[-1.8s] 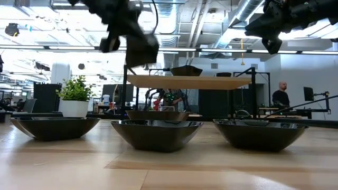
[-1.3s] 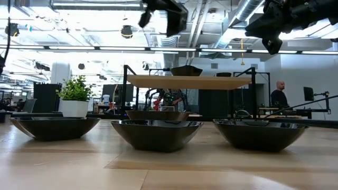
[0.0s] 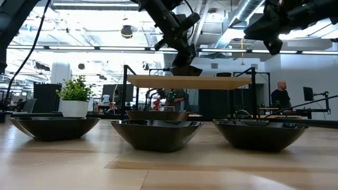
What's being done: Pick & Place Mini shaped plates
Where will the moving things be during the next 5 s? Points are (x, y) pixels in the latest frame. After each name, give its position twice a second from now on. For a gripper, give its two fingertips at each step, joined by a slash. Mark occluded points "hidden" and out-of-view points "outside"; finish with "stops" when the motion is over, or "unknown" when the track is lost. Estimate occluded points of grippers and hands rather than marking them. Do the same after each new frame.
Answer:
deep black square mini bowl: (185, 61) (185, 64) (185, 68) (185, 71) stops
robot's left gripper: (190, 54)/(190, 54) (190, 58)/(191, 58) (189, 58)/(192, 56) (181, 28)/(184, 24) (150, 50)/(153, 45) (143, 91)/(148, 87) (140, 108)/(145, 105) (143, 112)/(148, 109) (144, 107)/(150, 104) (142, 115)/(148, 112) (144, 120)/(149, 118)

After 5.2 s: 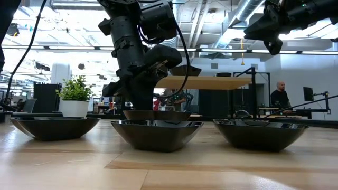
deep black square mini bowl: (157, 122) (167, 64) (165, 15) (178, 28) (184, 41) (185, 55) (185, 70) stops
robot's left gripper: (147, 118)/(148, 118) (158, 69)/(158, 69) (159, 21)/(159, 21) (175, 24)/(175, 24) (180, 50)/(180, 50) (180, 63)/(180, 63) (179, 63)/(181, 62) (172, 32)/(175, 28) (136, 17)/(138, 10) (93, 62)/(97, 56) (39, 88)/(43, 81)
robot's right gripper: (245, 32)/(244, 35) (245, 32)/(244, 35) (244, 32)/(244, 35) (244, 32)/(244, 36) (244, 32)/(244, 36) (244, 32)/(244, 36) (244, 32)/(244, 36) (244, 32)/(244, 36) (245, 32)/(244, 35) (245, 29)/(245, 33) (250, 22)/(249, 27)

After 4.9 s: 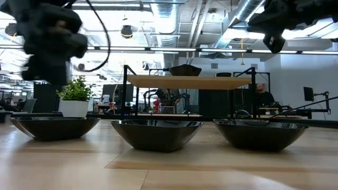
shallow glossy black mini plate: hidden hidden hidden hidden hidden hidden hidden (95, 12) (146, 23) (149, 42) (150, 53)
robot's left gripper: (63, 90)/(66, 84) outside outside outside outside outside outside (107, 22)/(107, 22) (142, 26)/(142, 26) (146, 51)/(146, 51) (147, 66)/(147, 66)

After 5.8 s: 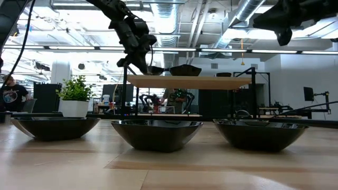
shallow glossy black mini plate: (55, 128) (55, 128) (55, 128) (55, 128) (55, 128) (55, 128) (57, 128) (66, 92) (95, 32) (145, 17) (148, 41)
robot's left gripper: (145, 73)/(146, 72) (144, 74)/(146, 72) (131, 36)/(133, 33) (76, 33)/(81, 27) (27, 78)/(44, 62) (31, 124)/(50, 109) (36, 128)/(49, 117) (41, 122)/(42, 121) (89, 30)/(89, 30) (137, 23)/(137, 23) (144, 48)/(144, 48)

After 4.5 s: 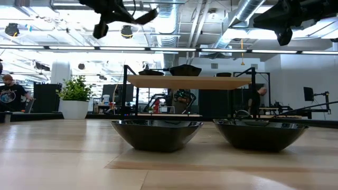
shallow glossy black mini plate: (145, 17) (148, 41) (152, 65) (151, 66) (152, 70) stops
robot's left gripper: (137, 23)/(137, 23) (144, 48)/(144, 48) (144, 65)/(144, 65) (144, 67)/(144, 67) (143, 71)/(143, 71) (143, 70)/(145, 69) (143, 28)/(144, 23) (127, 22)/(130, 12) (112, 57)/(126, 34) (115, 115)/(135, 96) (120, 132)/(140, 115)

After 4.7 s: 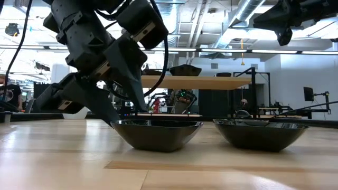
shallow glossy black mini plate: (157, 135) (157, 135) (157, 108) (153, 49) (149, 18) (149, 48) (149, 64) (150, 67) (151, 69) stops
robot's left gripper: (118, 126)/(139, 109) (122, 138)/(142, 122) (133, 133)/(134, 132) (155, 6)/(155, 6) (145, 24)/(145, 24) (143, 50)/(143, 50) (147, 65)/(147, 65) (148, 67)/(148, 67) (148, 71)/(148, 71) (149, 72)/(150, 70) (145, 41)/(146, 38)

